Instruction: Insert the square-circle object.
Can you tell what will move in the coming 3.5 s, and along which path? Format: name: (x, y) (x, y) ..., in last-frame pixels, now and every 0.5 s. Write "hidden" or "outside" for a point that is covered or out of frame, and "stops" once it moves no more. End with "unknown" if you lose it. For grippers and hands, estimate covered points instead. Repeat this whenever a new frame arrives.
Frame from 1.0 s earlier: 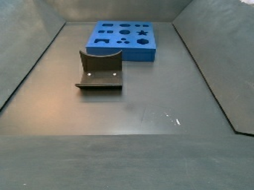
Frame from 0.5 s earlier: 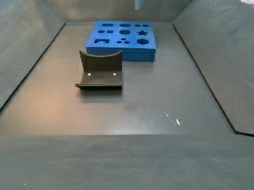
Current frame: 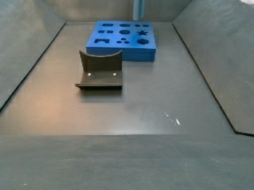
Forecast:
light blue square-circle peg: (139, 8) (139, 9) (140, 9) (143, 10) (144, 11) (143, 11) (143, 12) (142, 13)

